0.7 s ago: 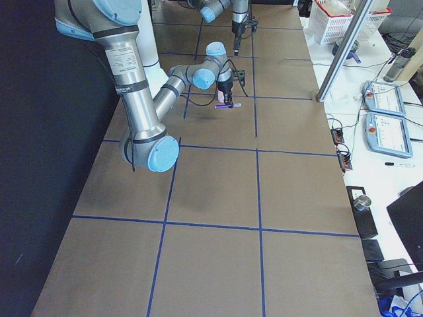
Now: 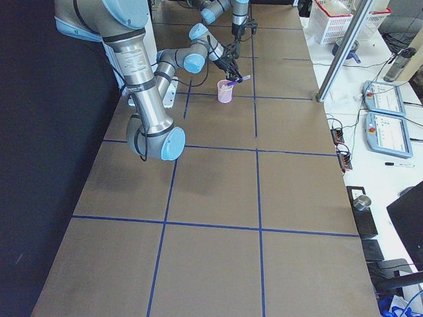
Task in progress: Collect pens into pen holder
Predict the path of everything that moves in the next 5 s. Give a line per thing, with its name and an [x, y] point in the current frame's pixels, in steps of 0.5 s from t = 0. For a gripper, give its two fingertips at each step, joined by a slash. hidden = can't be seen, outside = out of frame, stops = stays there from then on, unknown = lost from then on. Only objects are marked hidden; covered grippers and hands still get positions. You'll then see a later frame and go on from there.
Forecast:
purple pen: [239, 81] [238, 74] [235, 76] [231, 81] [227, 87] [225, 90] stops
robot's left gripper: [237, 52]/[235, 59] [236, 52]/[235, 59] [236, 52]/[235, 59] [236, 52]/[234, 59] [236, 52]/[234, 59] [236, 52]/[234, 59] [237, 50]/[236, 57] [244, 38]/[242, 45] [251, 18]/[247, 24] outside/[243, 5] outside
robot's right gripper: [241, 79]/[241, 82] [241, 71]/[240, 73] [235, 75]/[234, 78] [232, 80]/[231, 82] [232, 75]/[230, 83] [231, 70]/[227, 82] [233, 76]/[230, 87] [240, 90]/[241, 103] [244, 126]/[250, 141] [229, 168]/[237, 187] [209, 195]/[211, 218]

